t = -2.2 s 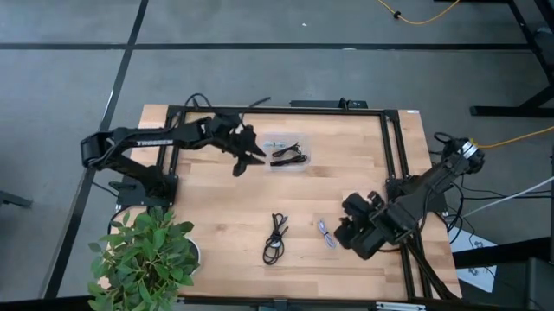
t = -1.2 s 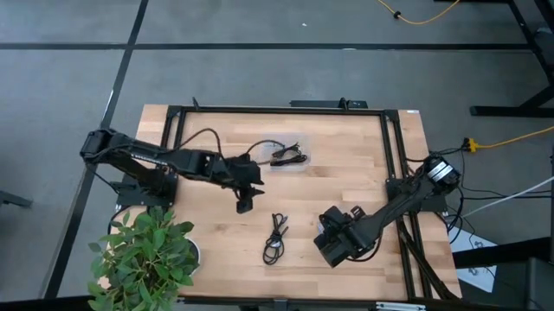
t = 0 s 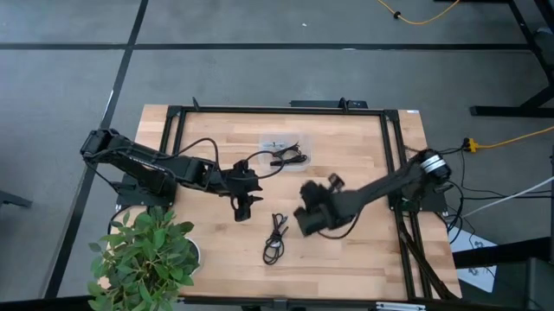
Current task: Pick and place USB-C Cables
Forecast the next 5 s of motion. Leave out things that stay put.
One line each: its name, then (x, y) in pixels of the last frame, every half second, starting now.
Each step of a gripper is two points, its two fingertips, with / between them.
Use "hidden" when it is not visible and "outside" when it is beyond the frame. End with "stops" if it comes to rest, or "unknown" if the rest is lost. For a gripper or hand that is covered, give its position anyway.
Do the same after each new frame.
lavender clothespin: hidden hidden (287, 131) hidden (284, 154) stops
coiled black USB-C cable: (275, 239) (275, 239) (275, 239) (275, 239) (275, 239) (275, 239) (275, 239) (270, 233) (259, 212) (257, 203) (257, 201)
robot's left gripper: (263, 190)/(263, 198) (263, 177)/(264, 185) (261, 168)/(263, 175) (261, 164)/(263, 172) (259, 163)/(262, 171) (280, 180)/(283, 186) (292, 218)/(292, 225) (272, 243)/(272, 250) (261, 215)/(261, 222) (260, 198)/(260, 206) (259, 197)/(259, 208)
robot's right gripper: (310, 191)/(311, 190) (319, 116)/(320, 115) (287, 140)/(287, 139) (285, 151)/(285, 147) (307, 157)/(309, 153) (346, 184)/(348, 179) (367, 211)/(370, 206) (357, 223)/(361, 219) (351, 224)/(355, 220) (348, 221)/(351, 217) (344, 220)/(347, 216)

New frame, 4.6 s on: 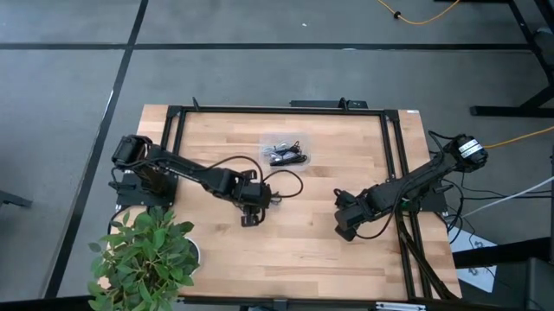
coiled black USB-C cable: (257, 201) (257, 201) (258, 203) (276, 181) (288, 133) (291, 134) (289, 143) (288, 146) (285, 147) stops
robot's left gripper: (260, 197)/(261, 206) (259, 196)/(259, 208) (259, 201)/(259, 209) (283, 178)/(283, 183) (287, 126)/(288, 130) (294, 135)/(294, 139) (291, 137)/(291, 144) (290, 135)/(291, 144) (305, 134)/(306, 143) (300, 137)/(301, 146) (299, 132)/(300, 141)

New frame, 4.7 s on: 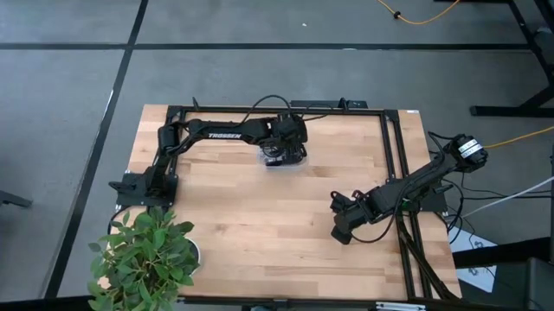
robot's left gripper: (297, 134)/(298, 143) (295, 130)/(296, 140) (251, 142)/(251, 152) (218, 146)/(220, 156) (198, 139)/(202, 149) (206, 136)/(211, 146) (218, 149)/(223, 159) (223, 162)/(227, 172) (221, 169)/(224, 178) (220, 173)/(222, 182) (221, 176)/(223, 185)
robot's right gripper: (338, 223)/(340, 218) (339, 225)/(342, 221) (330, 221)/(331, 215) (317, 225)/(314, 219) (318, 194)/(316, 187) (344, 171)/(343, 164) (349, 178)/(348, 172) (349, 188)/(348, 182) (351, 197)/(349, 190) (349, 200)/(347, 193) (345, 199)/(344, 193)

